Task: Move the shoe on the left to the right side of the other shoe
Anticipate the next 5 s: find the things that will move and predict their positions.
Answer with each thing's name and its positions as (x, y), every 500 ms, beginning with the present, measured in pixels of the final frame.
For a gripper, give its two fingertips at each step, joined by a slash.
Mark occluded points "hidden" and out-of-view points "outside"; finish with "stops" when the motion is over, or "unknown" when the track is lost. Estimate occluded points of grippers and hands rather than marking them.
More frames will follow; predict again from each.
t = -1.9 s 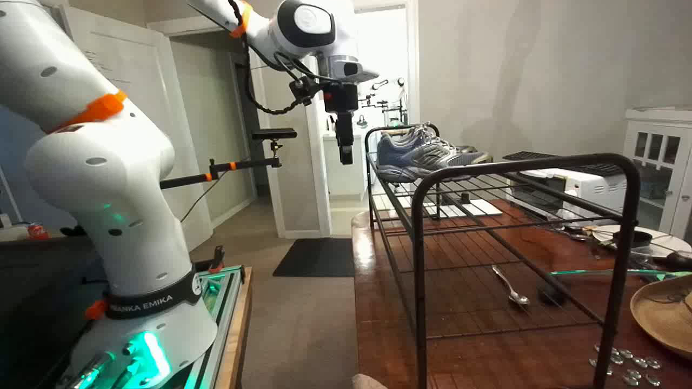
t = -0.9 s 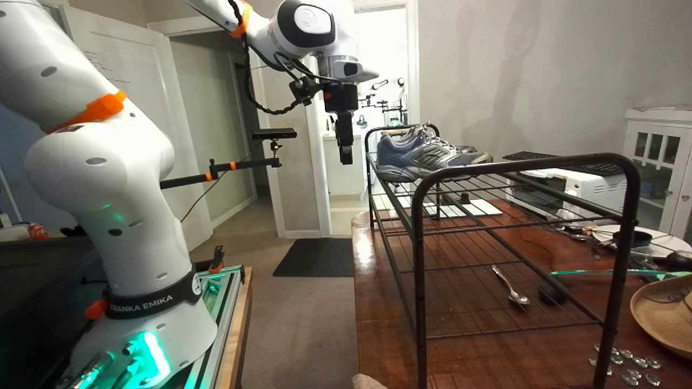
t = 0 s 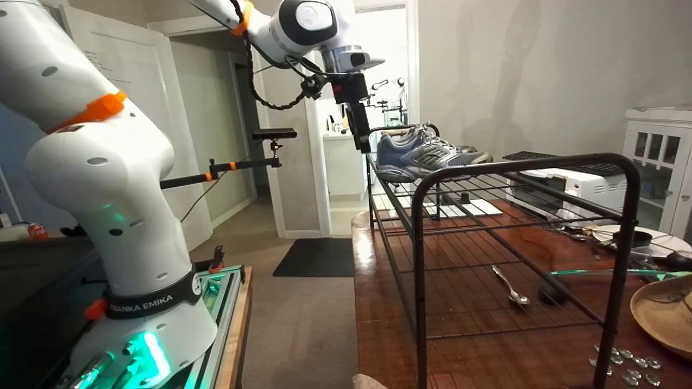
blue and grey running shoe: (429, 149) (429, 149) (429, 149) (429, 149) (429, 149) (429, 149) (429, 149) (429, 149) (430, 147) (432, 144) (436, 134)
gripper: (367, 153)/(361, 150) (384, 142)/(374, 140) (395, 130)/(381, 128) (391, 131)/(377, 129) (392, 135)/(377, 133) (398, 140)/(382, 138) (397, 145)/(387, 143) (395, 145)/(393, 145) (398, 143)/(396, 142) (401, 137)/(399, 137) (404, 128)/(403, 128)

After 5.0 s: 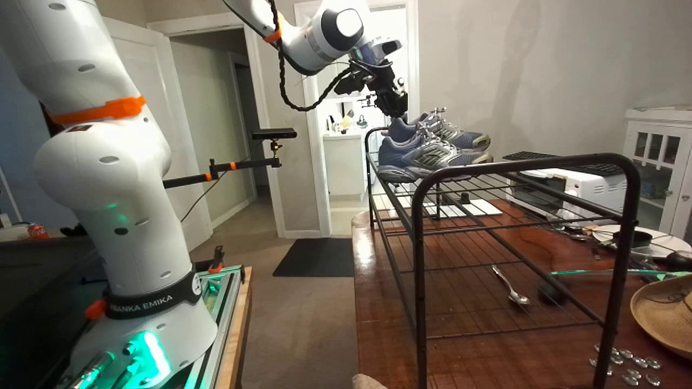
blue and grey running shoe: (436, 134) (443, 120) (449, 105) (456, 89) (454, 89) (450, 95) (446, 100) (438, 122) (434, 139) stops
gripper: (404, 128)/(403, 128) (410, 115)/(408, 115) (416, 98)/(414, 98) (422, 82)/(420, 83) (422, 70)/(420, 71) (418, 68)/(416, 69) (407, 86)/(406, 87) (398, 106)/(396, 107) (398, 122)/(396, 122) (397, 128)/(394, 128) (398, 129)/(395, 129)

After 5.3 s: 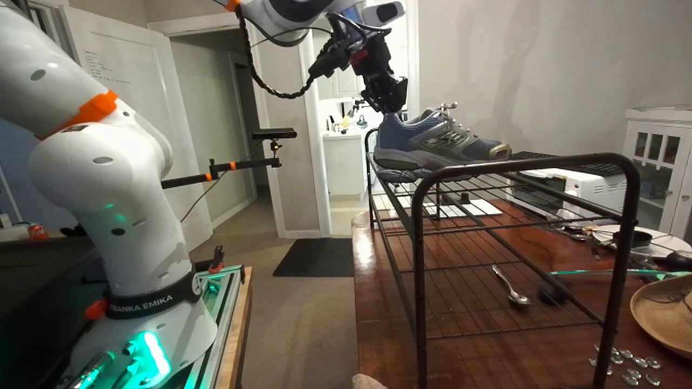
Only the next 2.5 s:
blue and grey running shoe: (438, 143) (437, 152) (436, 161) (436, 169) stops
gripper: (400, 129)/(397, 129) (397, 138)/(395, 138) (393, 150)/(391, 150) (398, 152)/(395, 152) (413, 141)/(401, 141) (410, 102)/(396, 107)

